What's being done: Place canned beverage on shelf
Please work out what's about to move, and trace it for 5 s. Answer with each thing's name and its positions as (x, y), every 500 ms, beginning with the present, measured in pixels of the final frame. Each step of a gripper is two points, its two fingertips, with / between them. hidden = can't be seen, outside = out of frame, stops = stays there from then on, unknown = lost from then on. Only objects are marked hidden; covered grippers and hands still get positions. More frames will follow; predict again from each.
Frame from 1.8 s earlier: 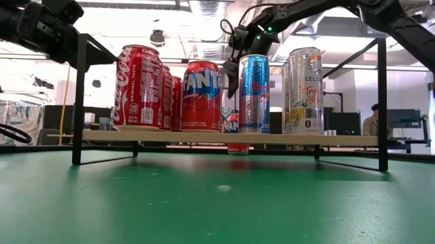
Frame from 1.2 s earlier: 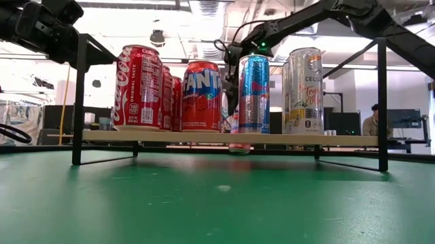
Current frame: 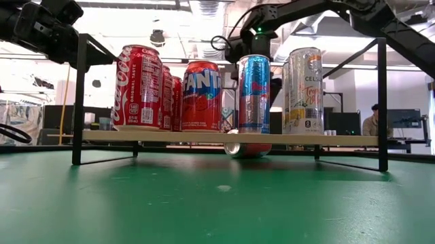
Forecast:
red Fanta can: (247, 144) (247, 144) (247, 144) (247, 144) (242, 144) (237, 144) (230, 144) (223, 144) (217, 144) stops
robot's left gripper: (113, 59)/(113, 59) (112, 62)/(112, 62) (112, 64)/(112, 64) (112, 64)/(112, 64) (111, 65)/(111, 65) (111, 65)/(111, 65) (111, 65)/(111, 65) (118, 45)/(118, 45) (174, 25)/(174, 25) (214, 86)/(215, 85) (222, 107)/(231, 99)
robot's right gripper: (251, 107)/(267, 109) (256, 104)/(261, 106) (253, 112)/(253, 113) (242, 121)/(242, 121) (254, 119)/(254, 119) (240, 130)/(240, 130) (233, 107)/(234, 108) (236, 88)/(236, 88) (259, 62)/(259, 62) (289, 64)/(289, 64) (293, 63)/(293, 63)

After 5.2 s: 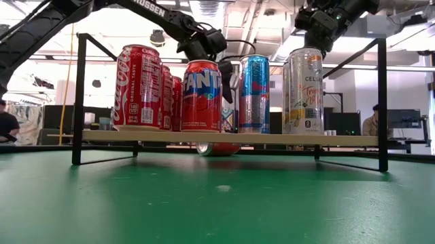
red Fanta can: (218, 144) (220, 144) (220, 144) (209, 92) (196, 27) hidden hidden hidden (176, 3) stops
robot's left gripper: (219, 109)/(230, 101) (216, 129)/(230, 124) (211, 155)/(224, 154) (214, 139)/(222, 139) (222, 50)/(228, 40) outside outside outside outside stops
robot's right gripper: (291, 66)/(291, 66) (290, 66)/(290, 66) (290, 66)/(290, 67) (290, 66)/(290, 67) (290, 66)/(290, 66) (274, 15)/(274, 15) outside outside outside outside outside

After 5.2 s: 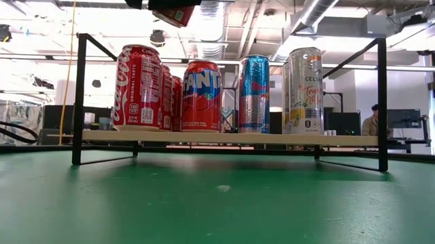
red Fanta can: (177, 3) (177, 6) (188, 1) hidden hidden (237, 56) (248, 83) (244, 85) (238, 87) stops
robot's left gripper: outside outside/(201, 1) outside outside outside outside outside outside outside outside (124, 1)/outside
robot's right gripper: outside outside outside outside outside (254, 29)/(241, 41) (267, 66)/(249, 70) (264, 68)/(247, 72) (261, 70)/(245, 71) (248, 52)/(236, 53) (305, 7)/(298, 16)

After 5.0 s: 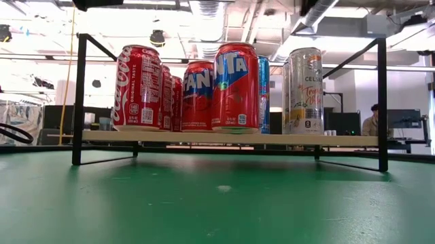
red Fanta can: (235, 88) (235, 88) (228, 88) (220, 87) (211, 86) (205, 87) (200, 88) (195, 89) stops
robot's left gripper: (124, 1)/outside (116, 16)/(124, 5) (116, 20)/(123, 10) (116, 20)/(123, 10) stops
robot's right gripper: (305, 7)/(298, 16) (264, 51)/(264, 51) (255, 87)/(255, 87) (236, 89)/(236, 89) (241, 86)/(241, 86) (226, 82)/(226, 82) (221, 75)/(221, 75) (214, 78)/(215, 78) (219, 78)/(220, 78) outside outside

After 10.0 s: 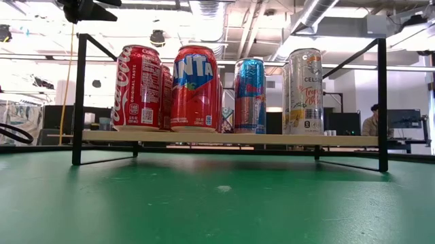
blue and silver Red Bull can: hidden (351, 49) (308, 65) (326, 75) (326, 87) (326, 87) (326, 87) (326, 87) (310, 87) (292, 88) (290, 88)
robot's right gripper: outside outside/(364, 19) (315, 32)/(318, 52) (332, 38)/(333, 56) (327, 35)/(329, 59) (345, 4)/(340, 28) (361, 37)/(361, 38) (353, 44)/(353, 44) (338, 61)/(338, 61) (313, 61)/(313, 61) (303, 60)/(303, 60)

